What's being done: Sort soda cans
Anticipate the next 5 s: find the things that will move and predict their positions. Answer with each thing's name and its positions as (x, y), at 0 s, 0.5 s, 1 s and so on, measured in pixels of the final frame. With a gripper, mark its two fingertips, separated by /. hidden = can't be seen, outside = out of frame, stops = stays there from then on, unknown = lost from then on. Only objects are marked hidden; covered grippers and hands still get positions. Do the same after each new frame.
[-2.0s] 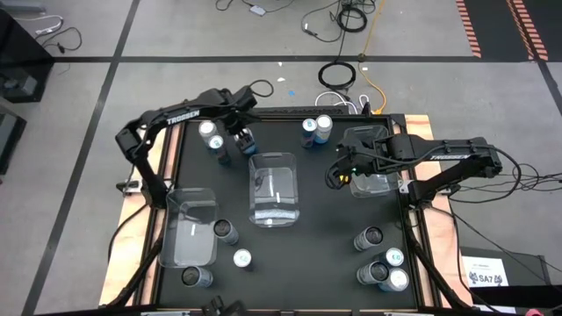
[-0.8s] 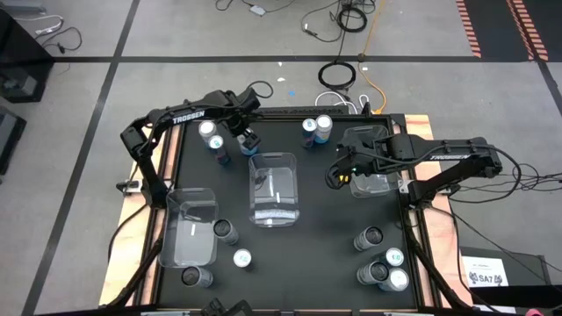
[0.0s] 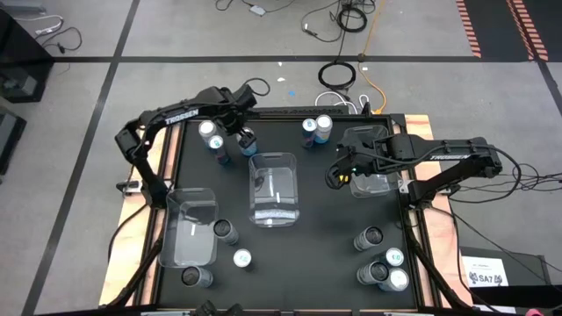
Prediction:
silver can with black top: (226, 232) (226, 232) (226, 232) (226, 232) (226, 232) (226, 232) (226, 232) (226, 232) (230, 211) (234, 191) (233, 179)
robot's left gripper: (234, 131)/(247, 144) (219, 139)/(233, 153) (217, 173)/(230, 190) (217, 198)/(225, 220) (227, 209)/(229, 235) (227, 212)/(228, 237) (225, 215)/(228, 239) (223, 219)/(225, 237) (224, 211)/(226, 228) (230, 182)/(231, 199) (228, 162)/(230, 178)

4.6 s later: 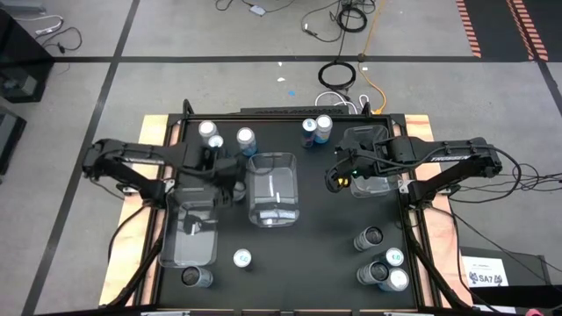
silver can with black top: (235, 187) (233, 177) (231, 168) stops
robot's left gripper: (230, 175)/(232, 192) (228, 160)/(230, 175) (226, 153)/(230, 168) (226, 153)/(231, 167) (224, 154)/(230, 170) (223, 147)/(230, 163) (201, 156)/(212, 169) (206, 173)/(209, 191) (199, 180)/(200, 197) stops
robot's right gripper: (326, 171)/(340, 158) (326, 171)/(341, 159) (326, 170)/(341, 158) (326, 170)/(341, 158) (326, 170)/(341, 158) (326, 171)/(341, 159) (306, 176)/(316, 161) (279, 211)/(281, 189) (251, 235)/(255, 214) (255, 266)/(256, 244) (245, 266)/(248, 245)

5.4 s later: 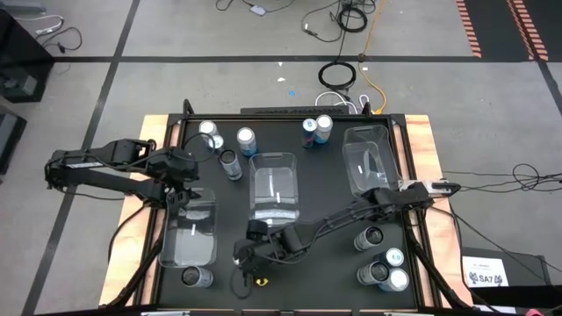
slim dark can with silver top: (243, 260) (243, 260) hidden hidden (324, 268) (327, 261) (340, 246) (338, 246) (336, 249) stops
robot's left gripper: (199, 180)/(200, 198) (199, 180)/(200, 198) (199, 180)/(200, 198) (200, 180)/(200, 198) (205, 179)/(206, 196) (206, 179)/(207, 196) (211, 177)/(212, 194) stops
robot's right gripper: (238, 266)/(240, 245) (241, 264)/(243, 249) (262, 265)/(267, 251) (294, 253)/(304, 242) (315, 264)/(327, 256) (323, 262)/(335, 254) (337, 244)/(349, 235) (333, 247)/(343, 237) (329, 254)/(338, 243) stops

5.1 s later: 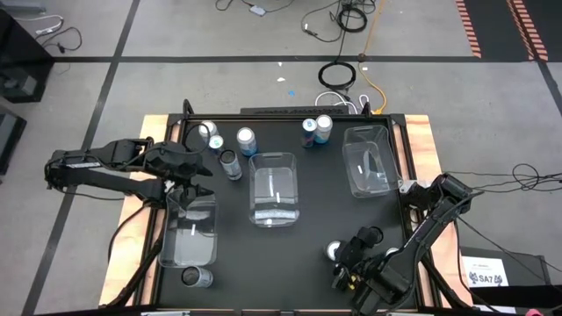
slim dark can with silver top: (334, 252) (330, 257) (332, 259) (332, 259) (331, 263) (333, 255) hidden hidden (333, 255) stops
robot's left gripper: (213, 176)/(213, 194) (213, 176)/(213, 194) (213, 176)/(213, 193) (213, 176)/(213, 193) (213, 176)/(214, 193) (213, 176)/(214, 193) (212, 176)/(215, 191) (187, 177)/(194, 192) (177, 179)/(184, 195) (189, 181)/(190, 195) (195, 183)/(196, 196)
robot's right gripper: (329, 256)/(337, 243) (326, 261)/(333, 248) (327, 263)/(335, 251) (326, 264)/(335, 250) (324, 273)/(334, 253) (326, 274)/(335, 251) (311, 268)/(321, 246) (286, 227)/(302, 213) (287, 226)/(303, 212) stops

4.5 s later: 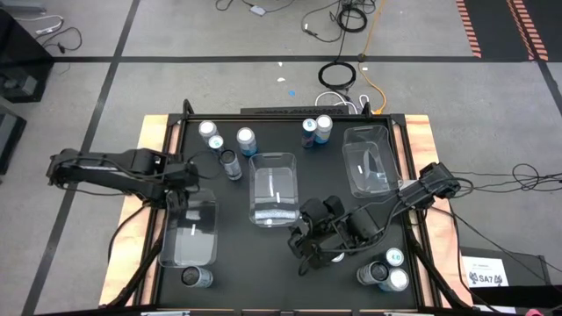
clear plastic bin: (190, 227) (190, 227) (195, 225) (208, 219) (220, 213) (230, 213) (240, 213) stops
clear plastic bin: (273, 190) (273, 190) (273, 190) (274, 190) (274, 190) (282, 189) (289, 188) stops
robot's left gripper: (189, 181)/(190, 195) (195, 183)/(196, 196) (201, 191)/(201, 191) (220, 182)/(220, 183) (235, 180)/(235, 180) (247, 179)/(247, 179) (250, 179)/(250, 179) (246, 176)/(246, 181) (236, 170)/(236, 178) (211, 179)/(212, 186) (216, 197)/(217, 204)
robot's right gripper: (289, 226)/(305, 211) (291, 225)/(306, 210) (292, 227)/(306, 212) (292, 228)/(306, 212) (293, 232)/(307, 215) (295, 233)/(308, 215) (295, 233)/(308, 215) (293, 233)/(307, 216) (290, 227)/(306, 214) (296, 202)/(312, 198) (308, 183)/(321, 179)

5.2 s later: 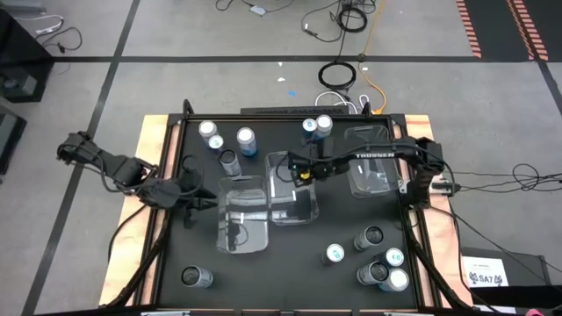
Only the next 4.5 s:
clear plastic bin: (292, 188) (294, 187) (298, 199) (295, 206) stops
robot's left gripper: (217, 199)/(218, 206) (218, 197)/(220, 204) (219, 197)/(220, 204) (217, 202)/(218, 210) (214, 211)/(214, 219) stops
robot's right gripper: (310, 179)/(323, 175) (312, 175)/(323, 171) (315, 185)/(315, 185) (314, 198)/(314, 198) (316, 201)/(316, 201) (316, 201)/(316, 201) (313, 199)/(316, 199) (338, 177)/(345, 177) (372, 161)/(379, 160) (384, 151)/(390, 150)

